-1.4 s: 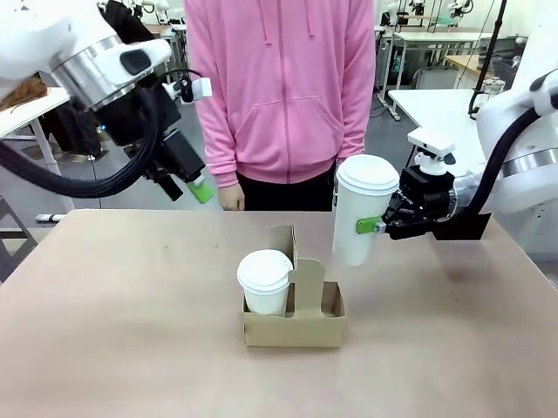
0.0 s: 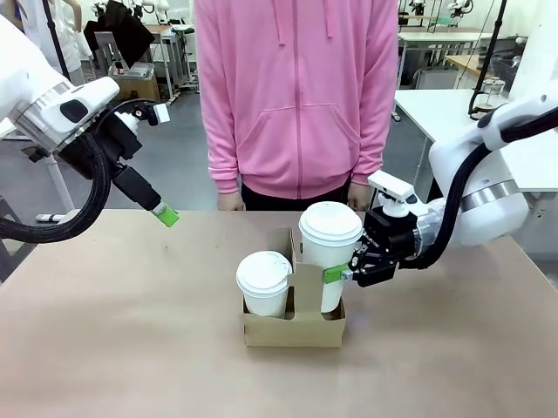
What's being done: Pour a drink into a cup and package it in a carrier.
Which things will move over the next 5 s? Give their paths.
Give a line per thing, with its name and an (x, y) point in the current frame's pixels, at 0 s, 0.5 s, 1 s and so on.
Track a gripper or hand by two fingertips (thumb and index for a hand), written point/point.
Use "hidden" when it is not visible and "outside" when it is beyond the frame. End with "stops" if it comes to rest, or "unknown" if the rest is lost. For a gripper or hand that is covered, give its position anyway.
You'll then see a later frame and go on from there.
white lidded paper cup: (328, 256) (325, 265) (323, 273) (321, 281) (322, 285) stops
hand on the left: (242, 211)/(235, 217) (245, 210)/(239, 215) (248, 208)/(242, 214) (251, 207)/(244, 212) (252, 207)/(245, 212) (252, 207)/(245, 212) (253, 207)/(246, 212) (253, 207)/(247, 212) (256, 206)/(249, 211) (275, 192)/(268, 198) (296, 213)/(287, 225)
hand on the right: (351, 206)/(358, 211) (353, 206)/(360, 210) (355, 206)/(361, 210) (357, 206)/(362, 210) (357, 206)/(362, 211) (358, 207)/(364, 211) (360, 207)/(366, 212) (360, 207)/(366, 212) (364, 207)/(370, 212) (373, 207)/(379, 211) (366, 195)/(369, 201)
robot's right gripper: (301, 249)/(322, 274) (298, 263)/(318, 288) (296, 271)/(315, 295) (296, 283)/(317, 307) (298, 282)/(320, 309) (314, 273)/(338, 301) (372, 244)/(390, 270) (446, 239)/(452, 255) (465, 245)/(468, 260) stops

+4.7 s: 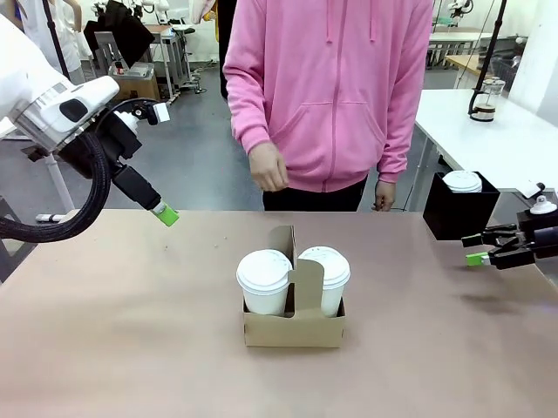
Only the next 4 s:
white lidded paper cup: (322, 286) (322, 286) (360, 221) (398, 156) (437, 91) (470, 100) (490, 105) stops
white lidded paper cup: (265, 289) (265, 289) (330, 225) (394, 160) (459, 96) hidden hidden hidden hidden
brown cardboard cup carrier: (294, 298) (294, 298) (344, 233) (394, 167) (444, 102) (478, 105) (498, 107) stops
hand on the left: (287, 183)/(280, 189) (303, 233)/(291, 249) (354, 177)/(349, 188) (405, 121)/(407, 127) (457, 64)/(465, 66) (496, 74)/(504, 74) (520, 80)/(527, 79) outside outside
hand on the right: (377, 206)/(383, 211) (359, 188)/(360, 194) outside outside outside outside outside outside outside

